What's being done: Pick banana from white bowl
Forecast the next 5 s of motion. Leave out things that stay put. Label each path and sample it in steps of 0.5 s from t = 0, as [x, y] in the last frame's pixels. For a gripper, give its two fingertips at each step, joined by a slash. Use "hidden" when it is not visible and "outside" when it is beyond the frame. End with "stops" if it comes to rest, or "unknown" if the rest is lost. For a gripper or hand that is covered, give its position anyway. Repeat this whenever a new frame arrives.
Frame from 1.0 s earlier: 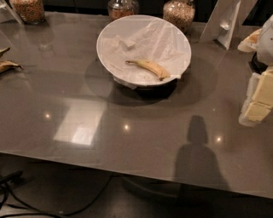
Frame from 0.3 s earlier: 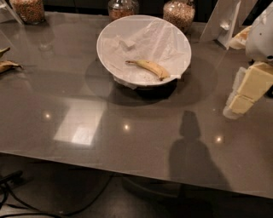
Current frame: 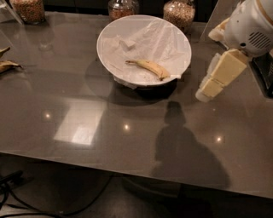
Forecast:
robot gripper: [203, 99]/[200, 96] [188, 86]/[185, 83] [180, 77]/[177, 74] [164, 67]/[162, 65] [149, 60]/[148, 58] [147, 56]/[149, 57] [148, 59]/[150, 59] [148, 65]/[151, 63] [151, 70]/[155, 65] [153, 73]/[157, 66] [153, 73]/[157, 67]

